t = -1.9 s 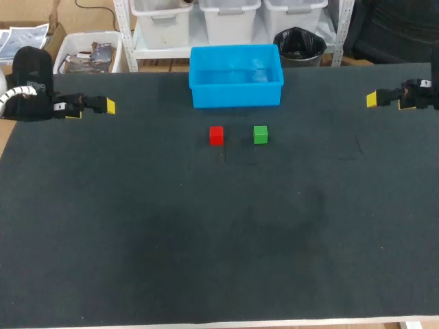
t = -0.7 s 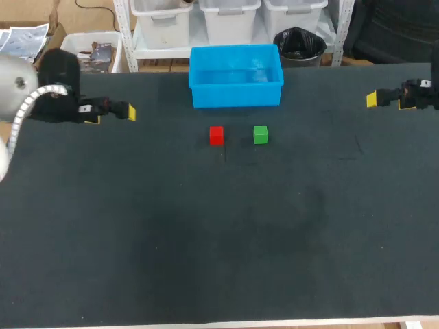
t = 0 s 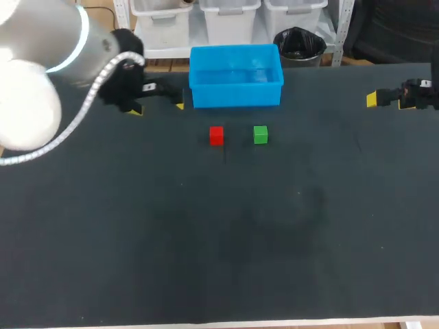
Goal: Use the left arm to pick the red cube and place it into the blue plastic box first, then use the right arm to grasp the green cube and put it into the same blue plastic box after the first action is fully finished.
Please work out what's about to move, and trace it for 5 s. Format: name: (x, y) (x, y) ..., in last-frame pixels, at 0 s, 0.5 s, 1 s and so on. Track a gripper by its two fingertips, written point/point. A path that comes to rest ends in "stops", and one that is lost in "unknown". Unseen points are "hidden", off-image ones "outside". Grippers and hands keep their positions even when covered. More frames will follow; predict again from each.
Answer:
red cube: (217, 136) (217, 136) (217, 136) (217, 136) (217, 136) (217, 136) (217, 136) (217, 136) (216, 135) (214, 133) (212, 122)
robot's left gripper: (140, 111)/(179, 106) (142, 108)/(184, 105) (151, 109)/(194, 107) (172, 102)/(215, 101) (181, 101)/(223, 98) (180, 105)/(221, 102) (184, 125)/(222, 122) (193, 133)/(230, 132) (191, 139)/(228, 138) (202, 142)/(218, 141) (202, 131)/(215, 131)

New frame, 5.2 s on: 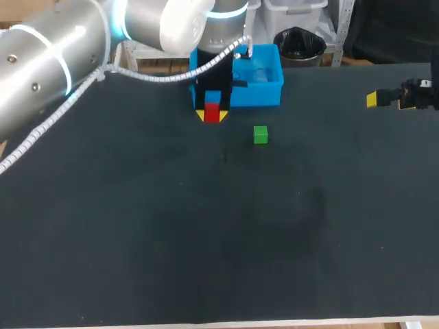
red cube: (212, 112) (209, 76) (209, 59) (211, 48) (214, 47) (214, 54) hidden hidden hidden hidden hidden
robot's left gripper: (203, 119)/(216, 119) (201, 82)/(214, 82) (201, 66)/(214, 64) (204, 54)/(217, 51) (208, 54)/(220, 50) (209, 61)/(221, 56) (205, 68)/(224, 60) (196, 56)/(228, 43) (188, 59)/(222, 47) (179, 67)/(215, 56) (178, 72)/(214, 62)

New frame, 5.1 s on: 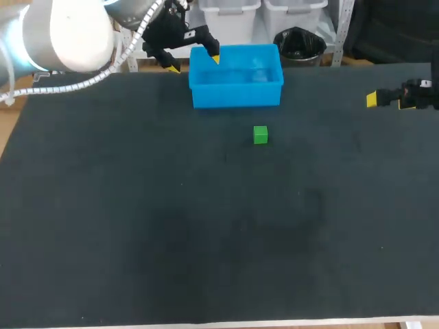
robot's left gripper: (178, 69)/(214, 61) (170, 68)/(201, 71) (163, 76)/(187, 86) (158, 85)/(176, 101) (156, 91)/(173, 108) stops
robot's right gripper: (370, 104)/(400, 106) (370, 104)/(400, 106) (370, 104)/(400, 106) (370, 104)/(400, 106) (370, 104)/(400, 106) (370, 104)/(400, 106) (353, 108)/(383, 108) (316, 101)/(352, 100) (298, 99)/(336, 94) (300, 104)/(339, 98) (295, 111)/(335, 102)

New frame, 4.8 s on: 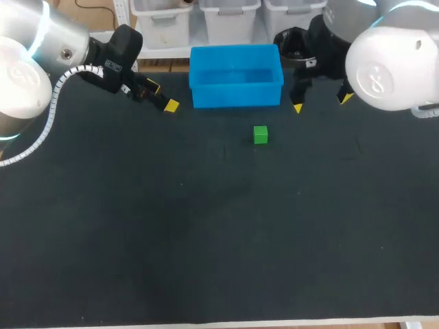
robot's right gripper: (301, 110)/(340, 101) (288, 108)/(329, 98) (259, 95)/(301, 91) (246, 94)/(288, 89) (245, 94)/(287, 88) (244, 104)/(285, 97) (247, 115)/(286, 108) (248, 124)/(286, 117) (246, 132)/(282, 124) (242, 140)/(277, 132) (246, 143)/(273, 138)

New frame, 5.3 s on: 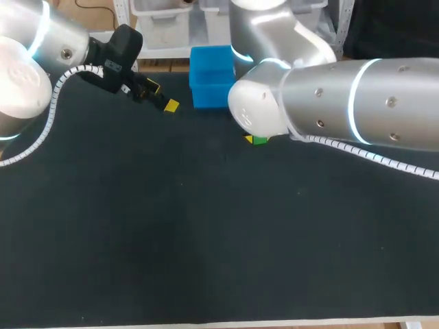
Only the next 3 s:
green cube: (259, 136) (262, 107) (265, 79) (269, 56) (274, 37) (274, 35) (272, 34)
robot's right gripper: (255, 141)/(267, 139) (259, 121)/(271, 119) (258, 85)/(272, 81) (259, 57)/(272, 54) (264, 41)/(275, 39) (270, 38)/(279, 37) (261, 38)/(270, 36)

